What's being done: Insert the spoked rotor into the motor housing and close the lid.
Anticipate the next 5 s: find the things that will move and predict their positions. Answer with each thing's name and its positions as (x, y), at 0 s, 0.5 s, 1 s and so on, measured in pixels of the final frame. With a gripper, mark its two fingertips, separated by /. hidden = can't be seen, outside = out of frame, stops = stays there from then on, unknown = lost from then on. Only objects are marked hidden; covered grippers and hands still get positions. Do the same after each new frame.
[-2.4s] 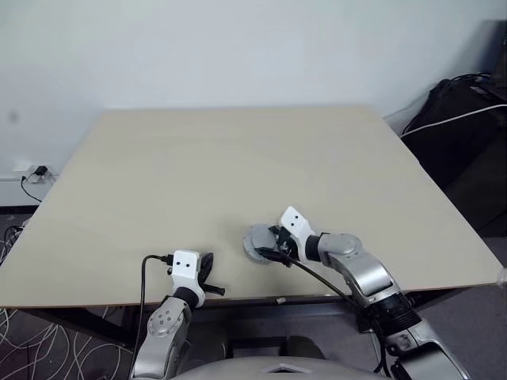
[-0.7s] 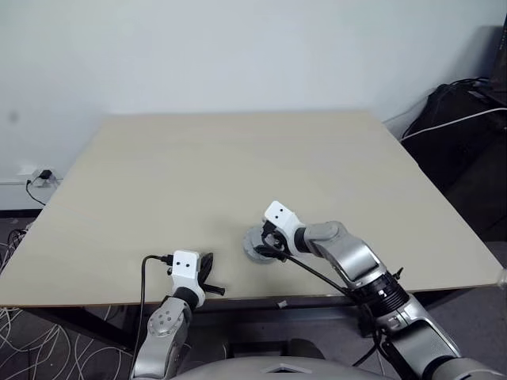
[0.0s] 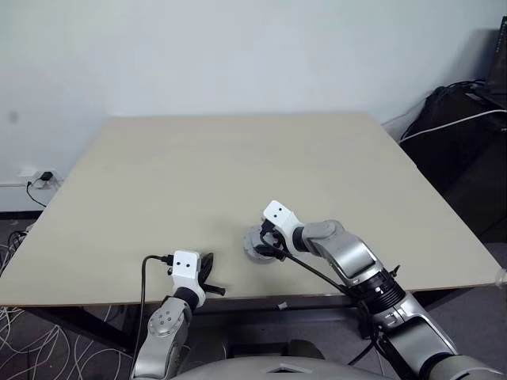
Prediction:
left gripper: (204, 254)/(212, 253) (204, 254)/(212, 253) (217, 228)/(224, 226) (235, 218)/(242, 218) (244, 228)/(249, 231) stops
right gripper: (254, 249)/(267, 230) (255, 249)/(268, 230) (254, 249)/(267, 230) (253, 249)/(266, 230) (253, 249)/(265, 230) (252, 249)/(266, 229) (256, 254)/(271, 232) (264, 251)/(274, 244) (268, 243)/(274, 249) (270, 235)/(278, 247) (268, 231)/(278, 246)

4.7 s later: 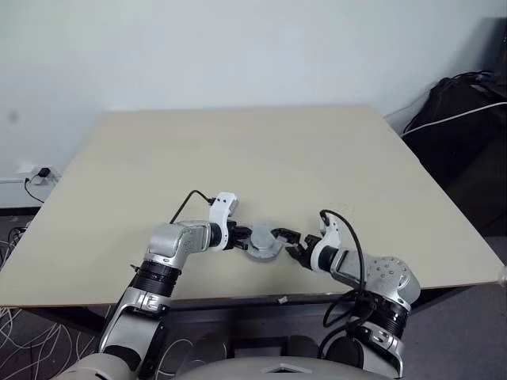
round gray lid: (264, 240) (260, 240) (254, 239) (253, 235) (251, 234) (251, 235) (252, 231) (244, 221) (232, 215) (224, 220) (217, 230)
gray motor housing: (264, 244) (260, 244) (254, 243) (253, 239) (252, 238) (252, 239) (253, 235) (245, 226) (232, 220) (225, 225) (217, 235)
left gripper: (249, 230)/(253, 232) (246, 229)/(250, 231) (240, 229)/(244, 231) (236, 227)/(240, 230) (235, 227)/(239, 230) (235, 227)/(239, 230) (205, 211)/(210, 207) (200, 232)/(204, 223) (214, 247)/(213, 231) (217, 246)/(214, 229) (214, 244)/(213, 227)
right gripper: (271, 232)/(280, 245) (265, 230)/(276, 246) (257, 232)/(268, 249) (257, 234)/(264, 245) (258, 234)/(264, 244) (258, 236)/(264, 245) (260, 232)/(266, 241) (253, 223)/(259, 233) (241, 216)/(248, 227) (234, 221)/(241, 232) (228, 230)/(235, 240)

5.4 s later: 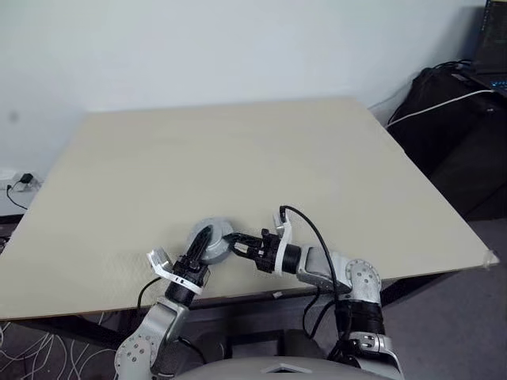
round gray lid: (211, 237) (207, 239) (199, 229) (184, 204) (187, 197) (190, 202) (188, 208) stops
gray motor housing: (212, 242) (209, 243) (200, 232) (185, 207) (188, 201) (191, 206) (189, 212) stops
left gripper: (212, 242)/(212, 226) (209, 244)/(208, 228) (199, 232)/(198, 218) (185, 208)/(183, 195) (187, 201)/(186, 187) (190, 204)/(189, 189) (184, 215)/(185, 194) (168, 228)/(174, 207) (168, 245)/(195, 228) (167, 239)/(197, 231) (166, 234)/(200, 235)
right gripper: (223, 237)/(230, 247) (226, 229)/(231, 242) (253, 222)/(271, 228) (251, 232)/(275, 222) (249, 240)/(274, 222) (250, 241)/(274, 221) (249, 240)/(274, 221) (252, 240)/(277, 222) (267, 239)/(294, 225) (281, 238)/(312, 229) (292, 238)/(326, 231)

